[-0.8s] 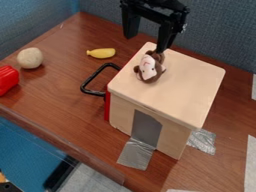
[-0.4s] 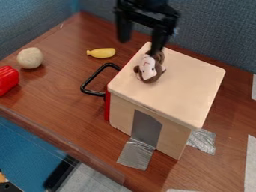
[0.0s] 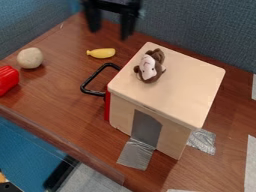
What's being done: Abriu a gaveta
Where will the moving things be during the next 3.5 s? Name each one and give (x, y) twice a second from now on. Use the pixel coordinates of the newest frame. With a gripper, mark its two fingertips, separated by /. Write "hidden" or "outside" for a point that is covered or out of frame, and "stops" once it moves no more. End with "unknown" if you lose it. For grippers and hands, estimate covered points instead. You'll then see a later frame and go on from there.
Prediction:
wooden drawer with red front and black handle: (149, 96) (149, 96) (148, 96) (140, 92) (118, 83) (117, 82) (115, 81) (113, 81)
black robot gripper: (94, 32)/(124, 39) (91, 55)/(118, 63) (86, 71)/(110, 79) (77, 75)/(94, 80) (64, 71)/(72, 73) (64, 70)/(72, 72) (62, 68)/(70, 69) (60, 61)/(71, 63)

